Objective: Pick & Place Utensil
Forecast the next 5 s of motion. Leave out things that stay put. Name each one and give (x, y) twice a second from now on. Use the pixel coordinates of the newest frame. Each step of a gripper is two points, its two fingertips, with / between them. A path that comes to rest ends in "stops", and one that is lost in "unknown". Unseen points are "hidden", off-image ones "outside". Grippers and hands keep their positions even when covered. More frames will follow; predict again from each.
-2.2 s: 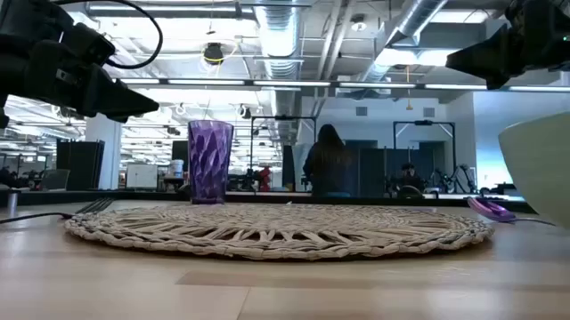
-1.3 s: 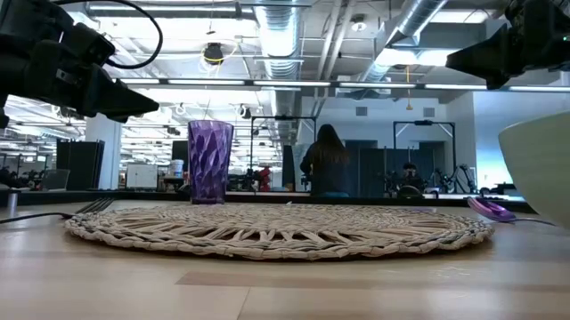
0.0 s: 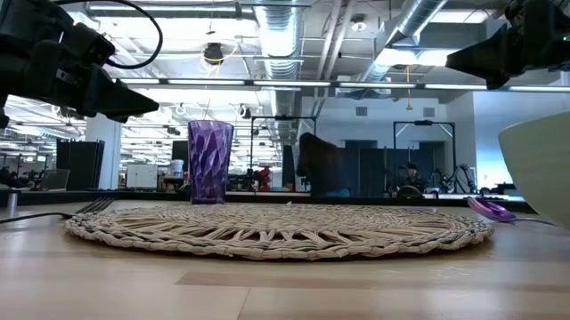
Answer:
pale green bowl: (568, 171) (568, 171) (568, 171) (568, 171) (568, 171) (568, 171) (568, 171) (568, 171) (568, 171) (568, 171) (563, 152)
robot's left gripper: (157, 107)/(152, 105) (157, 107)/(152, 105) (158, 104)/(153, 102) (159, 101)/(154, 98) (162, 78)/(158, 72) (167, 62)/(163, 55) outside (211, 4)/outside (211, 4)/outside stops
robot's right gripper: (446, 60)/(445, 64) (446, 60)/(445, 64) (446, 60)/(445, 64) (446, 60)/(445, 64) (446, 52)/(445, 59) (446, 34)/(444, 41) outside outside/(441, 15) outside outside outside

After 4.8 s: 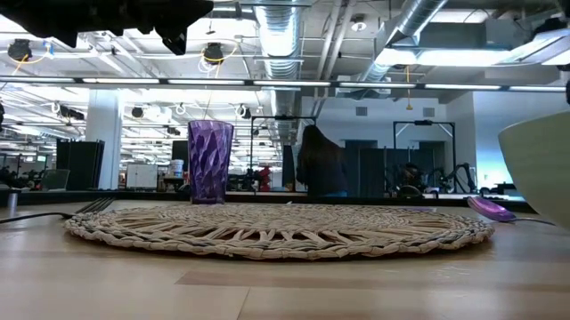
pale green bowl: (568, 171) (551, 125) (380, 71) (316, 125) (299, 161) (290, 168) stops
robot's left gripper: (212, 5)/outside (212, 5)/outside (212, 4)/outside (212, 4)/outside (212, 4)/outside (212, 5)/outside (213, 7)/outside (241, 41)/(241, 36) (206, 78)/(208, 74) (113, 177)/(116, 169) (65, 191)/(70, 180)
robot's right gripper: outside outside (413, 7)/(412, 8) (325, 125)/(324, 126) (336, 136)/(330, 139) (352, 76)/(338, 87) (385, 25)/(374, 32) (359, 46)/(355, 51) (362, 71)/(361, 75) (349, 87)/(348, 90) (341, 68)/(340, 71)

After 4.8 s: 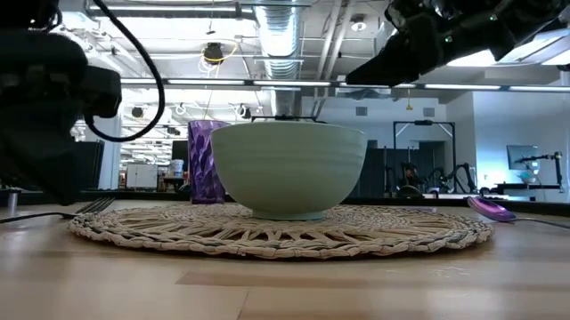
pale green bowl: (289, 169) (289, 169) (289, 169) (289, 169) (289, 169) (314, 169) stops
dark metal fork: (40, 213) (36, 213) (33, 213) (31, 212) (37, 213) (50, 171) (131, 65) (240, 19) (290, 42) (288, 69) (282, 89)
round woven placemat: (281, 229) (281, 229) (281, 229) (281, 229) (281, 229) (331, 231) (344, 231) stops
robot's left gripper: (72, 200)/(74, 192) (40, 212)/(46, 202) outside (19, 205)/(26, 198) (22, 229)/(29, 225) (72, 193)/(73, 193) (168, 22)/(168, 22) (246, 35)/(247, 34) (299, 61)/(300, 59) (266, 94)/(268, 93) (263, 103)/(269, 98)
robot's right gripper: (345, 77)/(344, 79) (339, 65)/(339, 68) (338, 58)/(337, 61) (338, 60)/(337, 63) (339, 63)/(338, 66) (339, 63)/(338, 66) (339, 61)/(338, 64) (342, 34)/(338, 38) (353, 47)/(352, 47) (334, 78)/(334, 78) (306, 112)/(306, 112)

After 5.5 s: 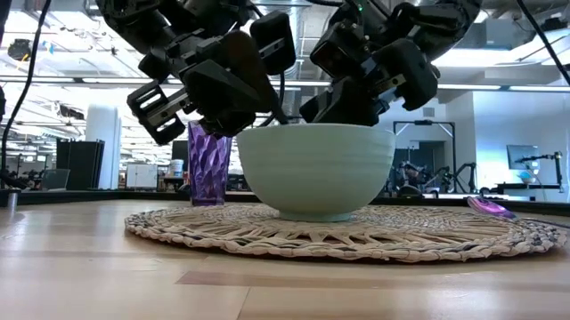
pale green bowl: (316, 170) (316, 170) (316, 170) (316, 170) (316, 170) (316, 170) (316, 170) (313, 170) (297, 168) (290, 168) (290, 168)
dark metal fork: (276, 108) (276, 108) (276, 108) (276, 108) (276, 108) (276, 108) (275, 108) (271, 108) (248, 106) (239, 106) (239, 106)
iridescent spoon: (534, 219) (534, 219) (534, 219) (534, 219) (534, 219) (534, 219) (534, 219) (533, 217) (529, 211) (513, 151) (458, 78)
round woven placemat: (344, 231) (344, 231) (344, 231) (344, 231) (344, 231) (344, 231) (344, 231) (339, 231) (318, 233) (309, 234) (309, 234)
robot's left gripper: (267, 105)/(273, 101) (290, 54)/(293, 47) outside outside (262, 24)/(260, 18) (244, 53)/(243, 50) (219, 34)/(219, 34) (189, 58)/(189, 58) (182, 62)/(182, 62) (184, 70)/(184, 70) (187, 90)/(187, 90)
robot's right gripper: (303, 139)/(303, 139) (304, 126)/(304, 126) (361, 52)/(361, 52) (419, 65)/(419, 65) (476, 128)/(476, 128) (535, 146)/(538, 150) (542, 197)/(555, 199) (543, 233)/(556, 232) (551, 229)/(552, 229) (533, 174)/(534, 174) (441, 70)/(442, 72)

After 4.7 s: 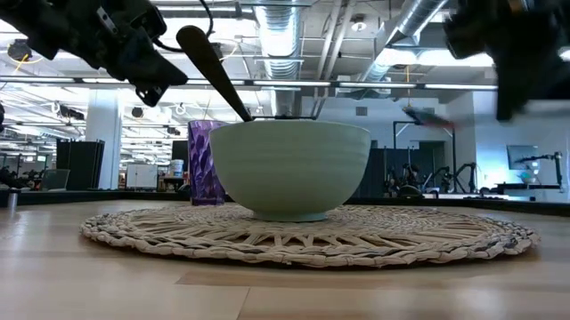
dark metal fork: (239, 106) (239, 106) (239, 106) (239, 106) (245, 105) (271, 100) stops
iridescent spoon: (503, 114) (427, 53) (386, 55) (365, 83) (349, 115) (363, 136) stops
robot's left gripper: (185, 80)/(185, 80) (188, 92)/(187, 91) (188, 90)/(188, 90) (181, 83)/(181, 82) (179, 81)/(178, 80) (178, 82)/(178, 81) (178, 82)/(178, 81) (183, 84)/(183, 84) (210, 58)/(209, 56) (210, 73)/(212, 71) (212, 123)/(214, 122)
robot's right gripper: (500, 120)/(500, 121) (405, 59)/(405, 60) (367, 68)/(367, 69) (349, 102)/(350, 103) (329, 118)/(333, 124) (318, 128)/(318, 128) (315, 122)/(315, 123) (309, 71)/(310, 75) (327, 63)/(326, 66) (308, 65)/(307, 68) (302, 71)/(302, 73)

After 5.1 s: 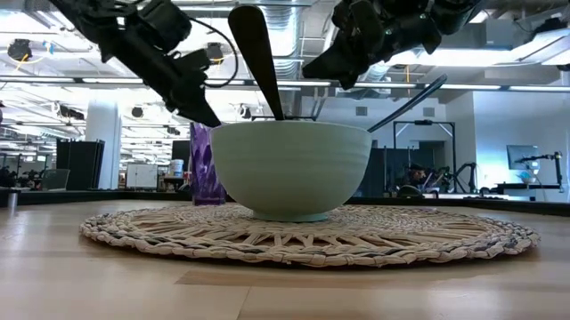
purple textured cup: (211, 163) (209, 154) (208, 145) (208, 139) (214, 143) (219, 147) stops
robot's left gripper: (216, 126)/(218, 125) (219, 131)/(220, 131) (226, 85)/(226, 85) (214, 96)/(213, 96) (221, 104)/(219, 100) (232, 65)/(231, 59) (226, 24)/(224, 17) (214, 11)/(211, 4) (180, 15)/(176, 9) (165, 1)/outside outside
robot's right gripper: (302, 71)/(302, 73) (303, 73)/(303, 74) (305, 77)/(305, 79) (308, 83)/(308, 85) (308, 82)/(308, 84) (306, 76)/(305, 82) (324, 142)/(329, 146) (344, 208)/(350, 208) (348, 215)/(349, 215) (338, 155)/(338, 155) outside

